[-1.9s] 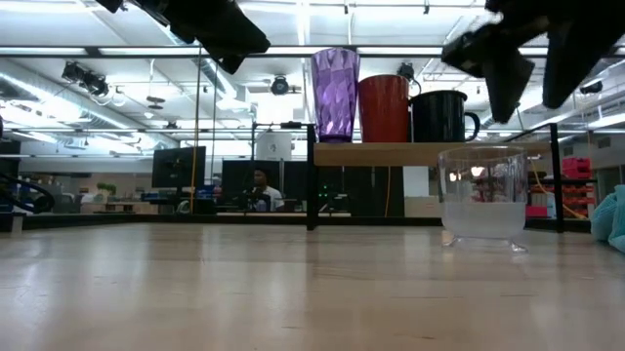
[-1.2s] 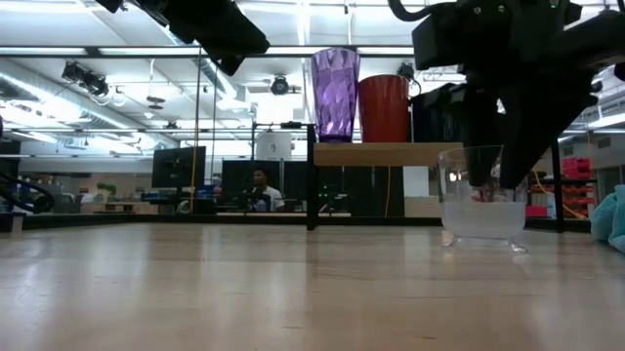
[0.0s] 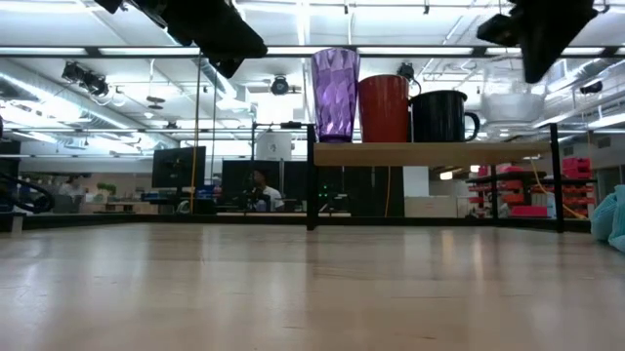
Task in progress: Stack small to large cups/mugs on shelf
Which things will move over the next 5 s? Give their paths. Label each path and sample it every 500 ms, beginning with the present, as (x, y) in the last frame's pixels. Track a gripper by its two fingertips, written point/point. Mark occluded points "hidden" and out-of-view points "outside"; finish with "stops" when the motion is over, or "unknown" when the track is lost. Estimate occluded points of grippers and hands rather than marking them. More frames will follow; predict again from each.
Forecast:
clear footed glass mug: (515, 96) (498, 67) (482, 46) (480, 75) (477, 101) (475, 112) (474, 117) (477, 121) stops
robot's left gripper: (264, 52)/(260, 45) (270, 61)/(267, 55) (267, 66)/(263, 61) (266, 67)/(262, 62) (262, 72)/(258, 68) (260, 74)/(256, 71) (258, 77)/(254, 73) stops
robot's right gripper: (533, 81)/(532, 81) (507, 69)/(507, 69) (481, 31)/(481, 31) (482, 71)/(482, 71) (483, 104)/(483, 104) (476, 110)/(476, 110) (474, 116)/(474, 116) (479, 123)/(479, 123) (479, 123)/(478, 124) (483, 124)/(480, 126) (486, 106)/(484, 107)

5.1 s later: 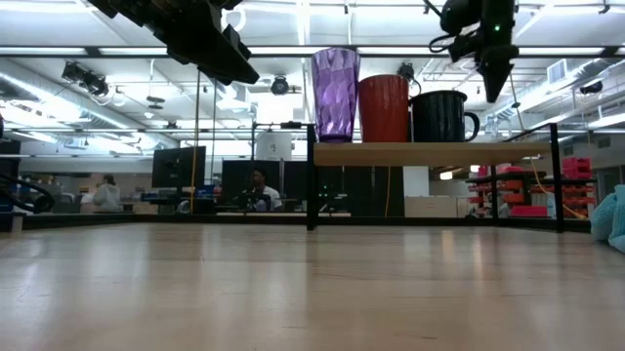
robot's left gripper: (256, 79)/(253, 76) (256, 79)/(252, 76) (250, 43)/(247, 40) (156, 85)/(153, 80) outside outside outside outside outside (9, 136)/(6, 137) (203, 137)/(201, 138)
robot's right gripper: (491, 102)/(489, 102) (493, 102)/(493, 101) (475, 78)/(476, 78) (432, 23)/(431, 27) outside (380, 9)/(380, 11) (378, 13)/(377, 14) (379, 13)/(378, 14) (378, 12)/(377, 14) (379, 17)/(378, 18) (401, 85)/(399, 87)

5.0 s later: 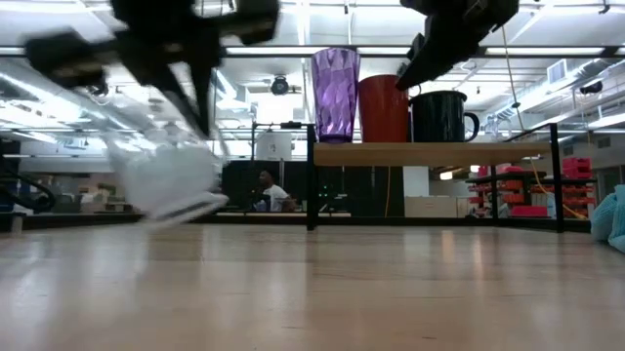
clear footed glass mug: (164, 164) (176, 183) (186, 195) (195, 195) (195, 195) (213, 195) (307, 196) (365, 197) (365, 197) (365, 197) (372, 197)
robot's left gripper: (203, 137)/(201, 138) (227, 177)/(224, 178) (244, 172)/(214, 182) (241, 103)/(212, 113) (141, 140)/(120, 139) (171, 205)/(156, 207) (247, 201)/(239, 202) (309, 184)/(308, 184) (301, 180)/(299, 179) (287, 171)/(286, 170) (282, 178)/(281, 177)
robot's right gripper: (401, 85)/(399, 87) (403, 83)/(400, 87) (399, 79)/(396, 83) (391, 70)/(388, 74) (383, 60)/(380, 65) (381, 58)/(379, 63) (382, 60)/(379, 65) (375, 89)/(369, 96) (375, 93)/(362, 109) (358, 129)/(349, 141) (374, 174)/(360, 178)

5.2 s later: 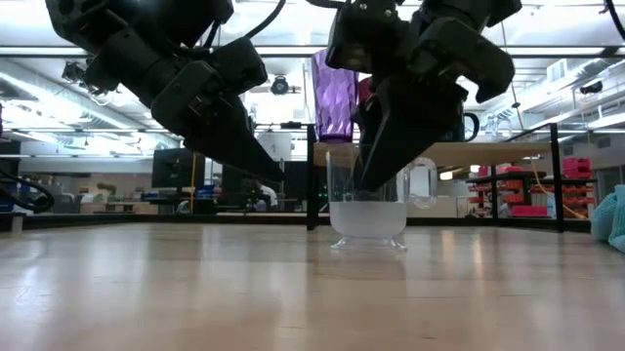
clear footed glass mug: (375, 197) (381, 195) (446, 144) (506, 97) (507, 94) (508, 91) (506, 96) (502, 101) (505, 110) (507, 114) (507, 117)
robot's left gripper: (281, 178)/(281, 178) (280, 179)/(280, 179) (280, 167)/(280, 167) (279, 155)/(279, 154) (279, 156)/(278, 155) (275, 161)/(274, 161) (274, 162)/(273, 162) (273, 164)/(272, 164) (270, 167)/(269, 167) (269, 169)/(268, 169) (266, 172)/(266, 172)
robot's right gripper: (370, 184)/(358, 187) (373, 190)/(371, 190) (466, 127)/(465, 127) (525, 85)/(525, 85) (525, 98)/(525, 98) (515, 93)/(515, 93) (510, 93)/(509, 94) (501, 96)/(501, 96) (502, 106)/(501, 107) (508, 114)/(505, 115) (514, 118)/(506, 119)

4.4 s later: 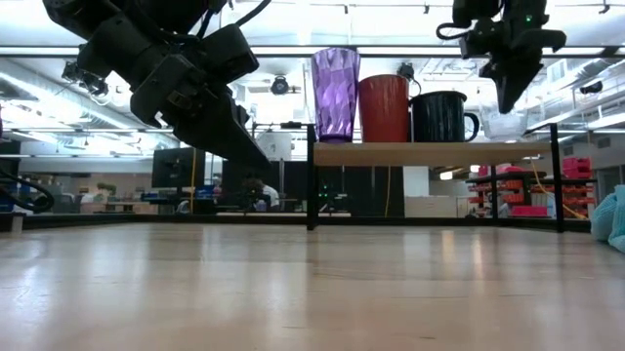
robot's left gripper: (269, 168)/(268, 168) (266, 172)/(266, 171) (265, 173)/(265, 173) (258, 181)/(257, 182) (258, 179)/(257, 179) (258, 108)/(258, 108) (256, 63)/(256, 62) (251, 70)/(251, 70) (231, 65)/(231, 65) (211, 81)/(211, 81) (183, 72)/(183, 72)
robot's right gripper: (505, 111)/(503, 112) (514, 117)/(506, 119) (511, 113)/(500, 112) (504, 93)/(495, 93) (510, 80)/(504, 83) (482, 8)/(477, 24) outside/(476, 15) (498, 11)/(485, 28) (510, 6)/(496, 23) (495, 12)/(484, 29) (487, 48)/(477, 60)

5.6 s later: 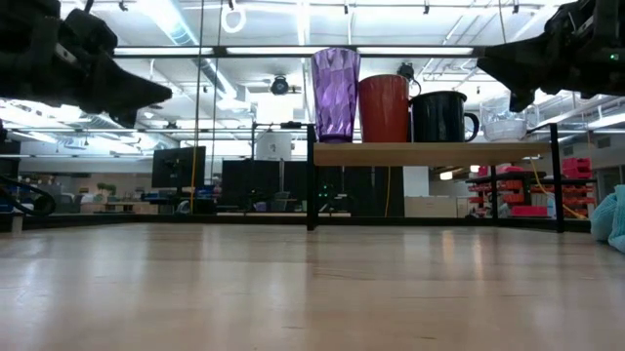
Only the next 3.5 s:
robot's left gripper: (171, 95)/(170, 95) (161, 66)/(161, 65) stops

